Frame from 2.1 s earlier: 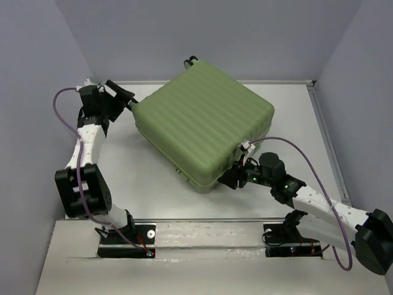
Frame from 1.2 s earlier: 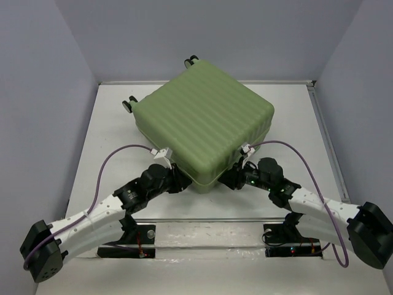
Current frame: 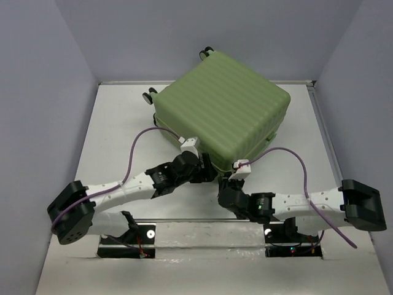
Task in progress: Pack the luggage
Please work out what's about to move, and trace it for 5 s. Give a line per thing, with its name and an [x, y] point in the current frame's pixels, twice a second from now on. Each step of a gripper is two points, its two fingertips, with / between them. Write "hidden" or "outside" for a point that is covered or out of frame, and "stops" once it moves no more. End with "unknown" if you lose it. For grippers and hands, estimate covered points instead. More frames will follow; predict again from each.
green hard-shell suitcase: [220, 113] [220, 113] [220, 113] [220, 113] [220, 113] [220, 113] [212, 115] [197, 117] [202, 118] [216, 118] [221, 118]
robot's left gripper: [202, 172]/[217, 171] [138, 111]/[153, 101] [143, 103]/[155, 91] [148, 98]/[157, 86] [150, 96]/[157, 85] [151, 94]/[155, 85] [142, 102]/[146, 94] [122, 130]/[125, 122] [137, 145]/[140, 138] [167, 153]/[171, 149] [189, 169]/[189, 169]
robot's right gripper: [217, 178]/[217, 178] [217, 177]/[217, 177] [216, 179]/[216, 179] [216, 179]/[216, 179] [216, 179]/[216, 179] [215, 180]/[215, 180] [216, 181]/[216, 181] [224, 171]/[224, 171] [202, 170]/[202, 170] [200, 166]/[200, 166] [194, 174]/[194, 174]

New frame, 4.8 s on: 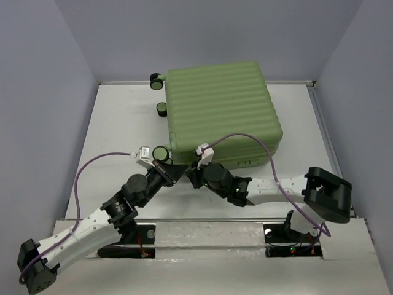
green hard-shell suitcase: [220, 116] [222, 120] [223, 120] [226, 119] [232, 118] [233, 117] [233, 117] [233, 117] [211, 111] [196, 110] [196, 110]
robot's left gripper: [186, 165]/[186, 165] [166, 154]/[173, 151] [162, 156]/[182, 158] [176, 155]/[185, 158] [180, 153]/[196, 160] [181, 153]/[196, 162] [185, 150]/[201, 161] [199, 156]/[206, 163] [213, 160]/[221, 167] [226, 159]/[235, 163] [226, 158]/[236, 161]
robot's right gripper: [184, 173]/[184, 173] [196, 176]/[196, 176] [196, 176]/[196, 176] [205, 180]/[213, 176] [249, 160]/[258, 162] [265, 156]/[275, 161] [274, 152]/[284, 159] [277, 146]/[285, 154] [258, 126]/[266, 130] [250, 121]/[254, 120] [240, 160]/[244, 159]

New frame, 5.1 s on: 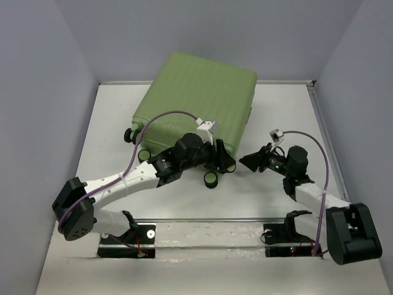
green hard-shell suitcase: [196, 110] [196, 110] [196, 110] [198, 109] [205, 103] [206, 100] [204, 101] stops
robot's left gripper: [226, 159]/[236, 161] [226, 159]/[236, 161] [226, 159]/[235, 161] [231, 154]/[241, 154] [236, 149]/[247, 149] [235, 139]/[245, 140] [229, 144]/[238, 145] [225, 146]/[235, 146] [226, 146]/[235, 146] [226, 145]/[235, 146] [232, 146]/[242, 146]
robot's right gripper: [239, 160]/[242, 158] [233, 163]/[235, 160] [230, 160]/[230, 160] [230, 162]/[230, 162] [231, 162]/[231, 162] [218, 186]/[218, 186] [232, 170]/[236, 169] [229, 168]/[237, 164] [227, 156]/[233, 154] [231, 152]/[231, 152] [223, 160]/[223, 160]

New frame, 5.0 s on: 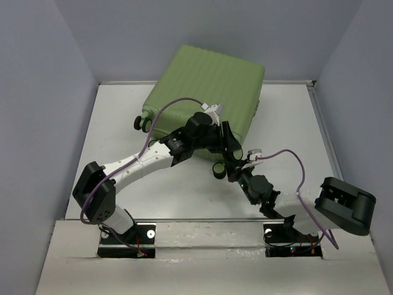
green hard-shell suitcase: [204, 103] [209, 101] [214, 106] [216, 113] [216, 114] [216, 114] [228, 114] [236, 111] [238, 112] [237, 108] [235, 117]
robot's left gripper: [232, 146]/[242, 146] [245, 139]/[255, 138] [235, 120]/[255, 126] [150, 141]/[171, 141] [157, 147]/[176, 150] [163, 152]/[173, 153] [182, 155]/[191, 154] [211, 159]/[219, 157] [211, 151]/[219, 148] [208, 140]/[216, 136] [212, 159]/[217, 156]
robot's right gripper: [223, 160]/[223, 160] [212, 145]/[212, 145] [212, 156]/[212, 156] [217, 161]/[217, 161] [218, 162]/[218, 162] [218, 162]/[218, 162] [216, 162]/[216, 162] [200, 164]/[200, 164] [194, 161]/[194, 161] [184, 149]/[184, 149] [180, 179]/[192, 175]

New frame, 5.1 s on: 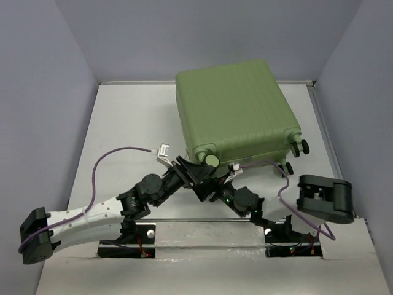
robot's left gripper: [205, 167]/[212, 165] [193, 168]/[197, 165] [174, 172]/[181, 168] [171, 181]/[175, 178] [176, 186]/[181, 184] [177, 186]/[182, 184] [176, 185]/[181, 183] [176, 184]/[181, 182] [177, 186]/[185, 184] [195, 182]/[203, 184] [202, 179]/[208, 180]
robot's right gripper: [190, 184]/[202, 180] [197, 189]/[212, 184] [186, 177]/[204, 169] [175, 174]/[196, 166] [187, 177]/[202, 172] [187, 171]/[206, 165] [182, 168]/[199, 163] [187, 166]/[197, 163] [199, 171]/[211, 168] [203, 173]/[214, 169] [202, 173]/[213, 170]

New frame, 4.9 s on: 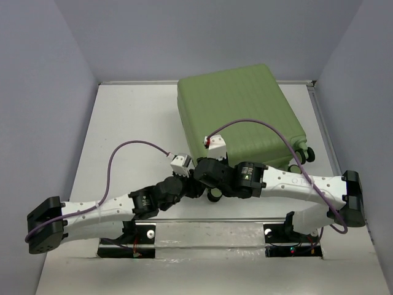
green hard-shell suitcase: [239, 122] [237, 122] [237, 123] [238, 123] [239, 123] [239, 123] [239, 123] [238, 123] [232, 120] [225, 121] [224, 122]
robot's left gripper: [201, 179]/[208, 180] [202, 177]/[202, 177] [190, 177]/[190, 177] [179, 159]/[179, 159] [192, 182]/[198, 185] [198, 179]/[206, 184] [204, 179]/[204, 179] [191, 166]/[191, 166] [153, 150]/[173, 145] [125, 153]/[143, 148] [125, 160]/[140, 160]
robot's right gripper: [202, 173]/[214, 170] [198, 172]/[210, 169] [201, 175]/[213, 173] [204, 177]/[215, 174] [206, 177]/[217, 174] [207, 177]/[218, 174] [207, 178]/[218, 174] [203, 178]/[214, 175] [192, 173]/[204, 169] [171, 179]/[191, 166] [238, 168]/[253, 160]

